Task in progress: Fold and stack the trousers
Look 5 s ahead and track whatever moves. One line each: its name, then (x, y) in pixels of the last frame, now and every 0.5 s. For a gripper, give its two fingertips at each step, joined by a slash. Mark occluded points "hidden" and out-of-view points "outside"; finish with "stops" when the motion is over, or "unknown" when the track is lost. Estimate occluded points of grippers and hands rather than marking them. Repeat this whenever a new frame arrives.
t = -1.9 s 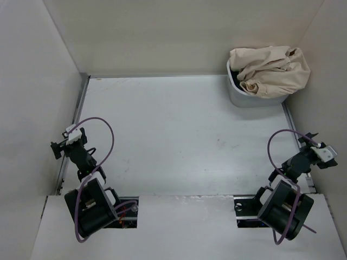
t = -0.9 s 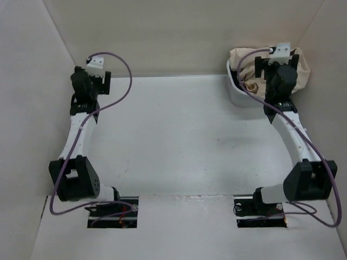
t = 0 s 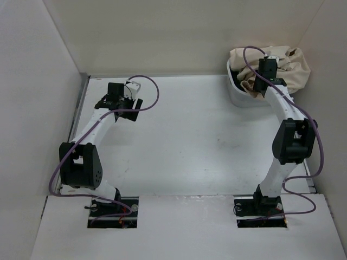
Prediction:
beige trousers: (271, 71) (254, 51) (149, 83) (155, 132) (161, 156) (159, 158) (167, 145) (174, 146) (180, 146) (170, 138) (159, 131)
robot's left gripper: (121, 110)/(136, 116) (109, 106)/(125, 109) (82, 104)/(100, 101) (89, 101)/(107, 100) (128, 119)/(140, 131) (159, 151)/(164, 165) (158, 144)/(158, 146) (135, 96)/(141, 101) (91, 147)/(99, 159) (102, 146)/(103, 147) (75, 101)/(76, 102)
robot's right gripper: (262, 88)/(262, 88) (248, 18)/(248, 18) (132, 17)/(132, 17) (199, 53)/(203, 52) (229, 93)/(245, 99) (208, 124)/(218, 128) (229, 131)/(229, 131) (247, 139)/(247, 139) (262, 138)/(262, 138) stops

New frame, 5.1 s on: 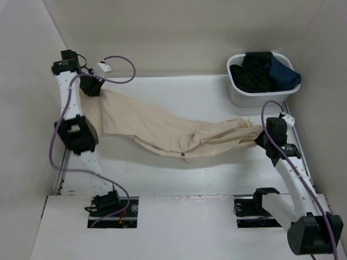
beige trousers: (162, 129) (166, 129) (166, 129) (166, 129) (165, 129) (171, 131) (174, 132) (174, 132) (174, 133) (171, 136) (172, 136)
robot's left gripper: (98, 93)/(100, 95) (92, 105)/(102, 112) (85, 142)/(92, 150) (84, 137)/(87, 140) (78, 117)/(79, 118) (77, 111)/(78, 112) (71, 121)/(73, 122) (71, 122)/(73, 123) (70, 119)/(71, 120) (71, 119)/(73, 120) (74, 122)/(75, 123)
robot's right gripper: (261, 138)/(261, 138) (253, 137)/(253, 137) (250, 134)/(250, 134) (249, 135)/(249, 135) (252, 136)/(252, 136) (267, 141)/(277, 150) (231, 117)/(247, 123) (226, 123)/(231, 124) (248, 125)/(248, 125) (245, 153)/(251, 167) (252, 143)/(257, 153)

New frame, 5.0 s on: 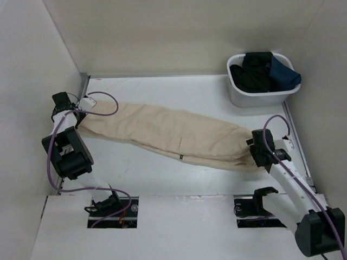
beige trousers: (172, 136) (173, 136) (177, 127) (175, 122) (174, 121) (176, 124) (176, 126) (176, 126) (188, 127) (179, 130) (177, 130)
robot's left gripper: (74, 122)/(75, 123) (72, 105)/(74, 106) (84, 85)/(85, 86) (74, 82)/(75, 82) (74, 76)/(75, 77) (70, 111)/(72, 112) (67, 125)/(77, 132) (64, 122)/(76, 127) (86, 115)/(97, 122) (92, 117)/(103, 123) (96, 120)/(107, 126)
robot's right gripper: (251, 143)/(257, 156) (262, 138)/(262, 138) (267, 119)/(267, 119) (265, 114)/(265, 114) (266, 114)/(266, 114) (262, 137)/(266, 147) (261, 136)/(264, 152) (263, 141)/(263, 141) (239, 106)/(239, 106) (177, 138)/(191, 136) (230, 116)/(243, 126)

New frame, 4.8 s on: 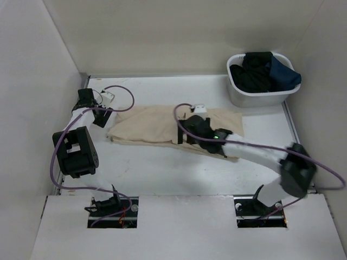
beige trousers: (177, 130) (177, 130) (193, 132) (210, 135) (219, 136) (219, 136) (214, 136) (200, 140) (186, 143) (179, 145) (179, 145)
robot's left gripper: (93, 117)/(103, 123) (99, 120)/(109, 125) (100, 118)/(110, 123) (107, 115)/(118, 120) (101, 116)/(112, 122) (135, 111)/(144, 119) (175, 122)/(181, 133) (143, 131)/(151, 139) (138, 123)/(147, 131) (114, 96)/(127, 102) (69, 112)/(85, 110)
robot's right gripper: (179, 135)/(197, 133) (236, 135)/(248, 147) (248, 132)/(248, 132) (226, 110)/(226, 110) (165, 137)/(181, 130) (238, 129)/(255, 136) (221, 140)/(230, 141) (200, 150)/(209, 152) (205, 142)/(220, 149) (252, 121)/(269, 131) (269, 125)/(287, 137)

